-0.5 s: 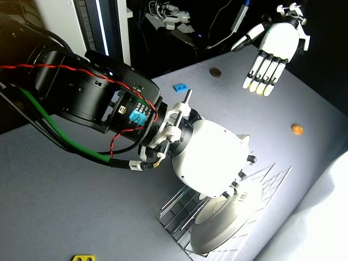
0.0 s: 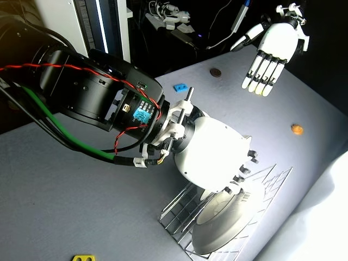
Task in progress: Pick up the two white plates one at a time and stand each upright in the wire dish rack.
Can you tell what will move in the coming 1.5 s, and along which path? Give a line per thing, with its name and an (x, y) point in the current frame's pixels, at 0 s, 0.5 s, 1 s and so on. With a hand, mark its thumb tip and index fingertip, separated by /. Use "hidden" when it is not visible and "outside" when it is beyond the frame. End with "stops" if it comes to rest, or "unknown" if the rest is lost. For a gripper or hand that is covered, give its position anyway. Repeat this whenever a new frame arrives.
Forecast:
white plate: (228, 217) (226, 218) (220, 218) (217, 215)
left robot hand: (234, 169)/(252, 166) (238, 158)/(267, 162) (242, 147)/(278, 156) (243, 140)/(281, 150)
right robot hand: (232, 50)/(244, 86) (231, 49)/(242, 86) (227, 47)/(237, 84) (225, 47)/(234, 85)

